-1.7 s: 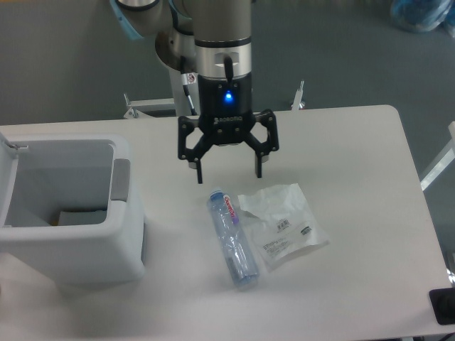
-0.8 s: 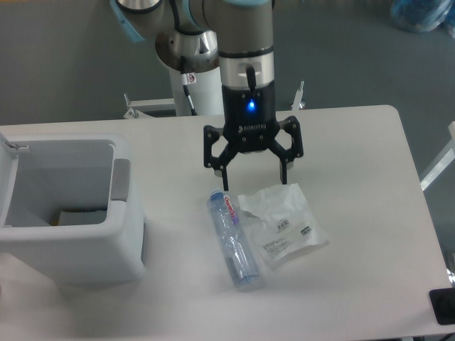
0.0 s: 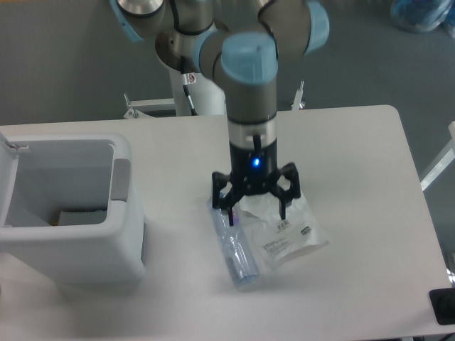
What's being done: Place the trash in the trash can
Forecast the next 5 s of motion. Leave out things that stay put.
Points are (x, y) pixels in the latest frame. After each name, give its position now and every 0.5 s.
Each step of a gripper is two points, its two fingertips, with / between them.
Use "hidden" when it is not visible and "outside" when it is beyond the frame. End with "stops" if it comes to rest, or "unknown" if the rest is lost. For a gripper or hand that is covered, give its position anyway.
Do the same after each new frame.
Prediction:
white plastic wrapper: (282, 224) (282, 224) (282, 224) (282, 224) (282, 224) (282, 224) (283, 225) (283, 228) (284, 227) (286, 210) (244, 194)
gripper: (282, 214)/(235, 220) (269, 244)/(226, 248) (271, 235)/(231, 228) (288, 207)/(258, 186) (298, 200)/(279, 173) (295, 199)/(277, 173) (303, 211)/(283, 185) (295, 202)/(294, 200) (303, 201)/(303, 201) (320, 180)/(320, 180) (263, 156)/(263, 156)

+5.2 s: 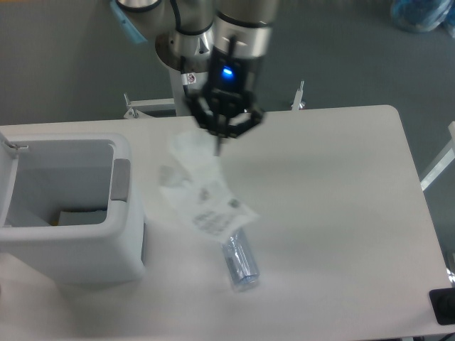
white plastic wrapper: (202, 188) (84, 167) (14, 167) (27, 180) (40, 194) (48, 200) (48, 199) (45, 197) (52, 204) (80, 218) (82, 217)
gripper: (205, 150)/(205, 150) (95, 131)/(95, 131) (20, 123)/(20, 123) (27, 129)/(27, 129) (48, 153)/(48, 153) (60, 164)/(60, 164) (58, 164)/(58, 164) (56, 163)/(51, 162) (78, 154)/(26, 136) (150, 137)/(94, 125) (259, 186)/(213, 192)

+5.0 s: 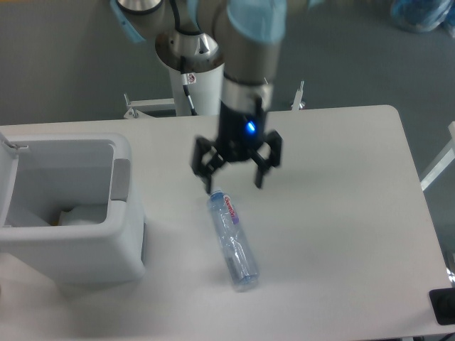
clear plastic bottle: (233, 239) (233, 239) (233, 239) (233, 239) (233, 239) (233, 239) (232, 239) (232, 239) (232, 239) (234, 229) (199, 201)
gripper: (259, 186)/(213, 192) (280, 232)/(239, 241) (285, 256)/(246, 266) (274, 269)/(235, 279) (270, 270)/(232, 279) (269, 271)/(232, 280) (262, 274)/(232, 281) (259, 274)/(232, 280) (259, 275)/(233, 280) (263, 269)/(234, 275) (261, 246)/(220, 251)

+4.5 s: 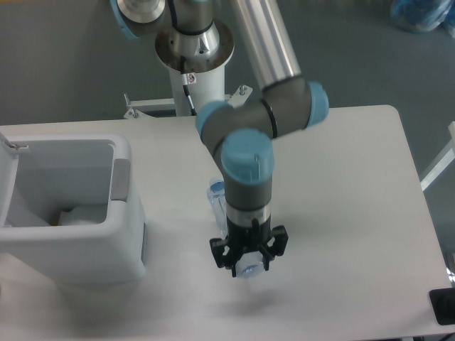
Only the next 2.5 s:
clear plastic bottle: (234, 229) (199, 201) (165, 174) (108, 164) (76, 185) (44, 206)
gripper: (263, 269)/(234, 275) (261, 246)/(220, 251) (224, 189)/(168, 187) (115, 184)/(54, 172) (52, 224)/(1, 208) (43, 231)/outside

